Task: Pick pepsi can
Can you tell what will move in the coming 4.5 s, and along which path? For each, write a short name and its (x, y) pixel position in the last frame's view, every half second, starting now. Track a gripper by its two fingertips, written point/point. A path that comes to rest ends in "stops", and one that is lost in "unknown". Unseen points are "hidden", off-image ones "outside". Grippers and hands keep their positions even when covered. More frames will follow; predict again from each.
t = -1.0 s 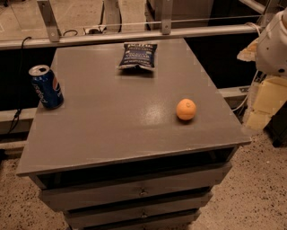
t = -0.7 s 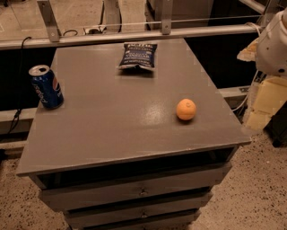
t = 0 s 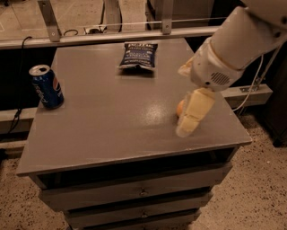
blue pepsi can: (47, 87) (47, 87) (47, 87) (47, 87) (47, 87) (47, 87) (47, 87) (46, 87) (44, 89) (49, 81)
robot gripper: (182, 134)/(179, 71) (132, 131)/(135, 72) (109, 128)/(113, 66) (92, 123)/(100, 64) (70, 114)/(82, 59) (53, 108)/(71, 58) (40, 107)/(62, 62) (32, 105)/(55, 68) (28, 98)/(44, 77) (35, 89)/(51, 71)

